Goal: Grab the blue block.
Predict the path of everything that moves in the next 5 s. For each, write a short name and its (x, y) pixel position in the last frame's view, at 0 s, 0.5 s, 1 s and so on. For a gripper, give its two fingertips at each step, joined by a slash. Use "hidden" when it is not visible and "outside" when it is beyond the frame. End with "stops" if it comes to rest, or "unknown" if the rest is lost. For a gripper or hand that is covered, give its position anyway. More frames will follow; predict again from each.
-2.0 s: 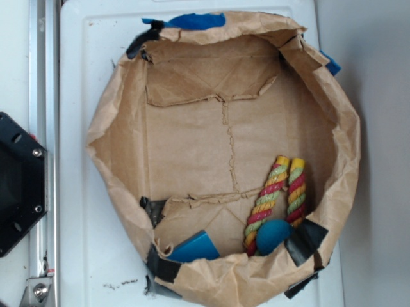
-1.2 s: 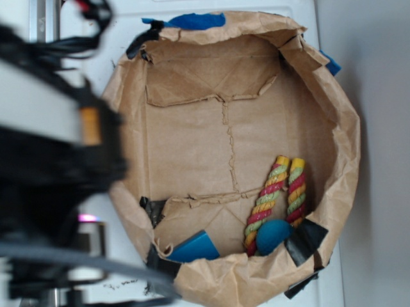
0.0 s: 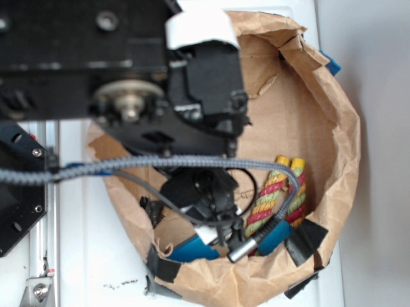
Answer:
robot's right gripper: (165, 149)/(214, 212) (181, 136)/(226, 193) (188, 140)/(224, 191) (171, 173)/(198, 229) (169, 178)/(195, 236) (177, 191)/(203, 249) (182, 205)/(205, 263) (173, 178)/(198, 232) (178, 170)/(205, 220) (171, 203)/(192, 259) (173, 208)/(193, 266)

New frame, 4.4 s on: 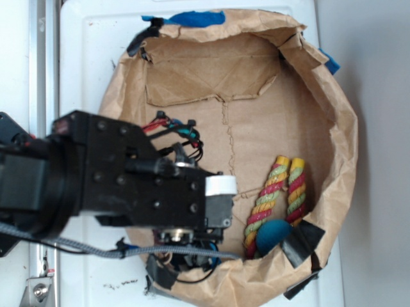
blue block: (193, 251) (193, 251) (193, 251) (192, 251) (191, 251) (190, 250) (190, 250) (183, 246) (180, 246) (182, 249) (183, 248)
robot's right gripper: (172, 199)/(194, 254) (172, 206)/(192, 264) (183, 219)/(200, 278) (192, 227)/(209, 284) (193, 228)/(209, 286) (192, 238)/(208, 296) (197, 226)/(213, 282) (201, 215)/(215, 257) (205, 224)/(212, 243) (198, 221)/(208, 248) (169, 210)/(196, 260)

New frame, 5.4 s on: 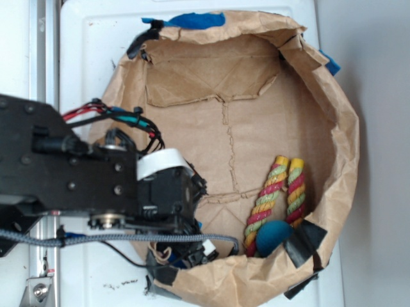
robot's right gripper: (164, 211)/(198, 260) (165, 214)/(202, 262) (164, 222)/(211, 259) (168, 229)/(216, 261) (166, 227)/(214, 259) (165, 225)/(210, 257) (156, 227)/(203, 261) (142, 230)/(188, 269) (146, 231)/(191, 269) (161, 240)/(209, 273) (164, 237)/(211, 267)

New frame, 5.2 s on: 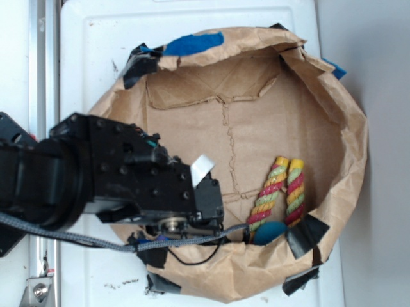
blue block: (177, 244) (175, 242) (174, 242) (175, 239) (190, 246) stops
robot's right gripper: (165, 237)/(209, 264) (166, 239)/(203, 262) (164, 235)/(199, 260) (169, 212)/(197, 239) (197, 191)/(211, 202) (198, 191)/(212, 204) (187, 218)/(217, 254) (175, 228)/(212, 278) (180, 226)/(216, 275) (190, 230)/(225, 276) (197, 228)/(231, 275)

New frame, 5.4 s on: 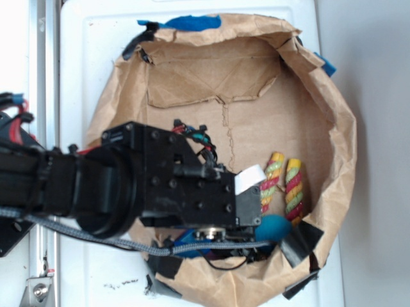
blue block: (190, 246) (186, 245) (185, 247) (181, 248) (178, 248) (177, 248) (178, 248) (182, 250) (190, 253) (193, 255) (193, 255)
robot's right gripper: (198, 216)/(232, 261) (189, 206)/(218, 245) (183, 215)/(218, 261) (179, 230)/(212, 280) (171, 232)/(204, 283) (170, 234)/(201, 286) (170, 233)/(200, 286) (176, 230)/(208, 283) (184, 226)/(219, 278) (185, 226)/(219, 278) (187, 231)/(221, 283)

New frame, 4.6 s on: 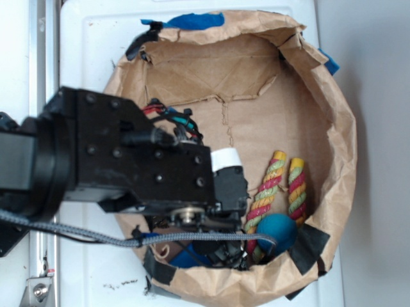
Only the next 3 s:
blue block: (193, 255) (193, 255) (193, 254) (195, 254) (197, 253) (188, 251) (179, 248)
robot's right gripper: (185, 226)/(219, 278) (189, 235)/(222, 288) (194, 245)/(224, 300) (193, 248)/(221, 303) (201, 243)/(226, 295) (200, 246)/(219, 285) (196, 240)/(218, 281)

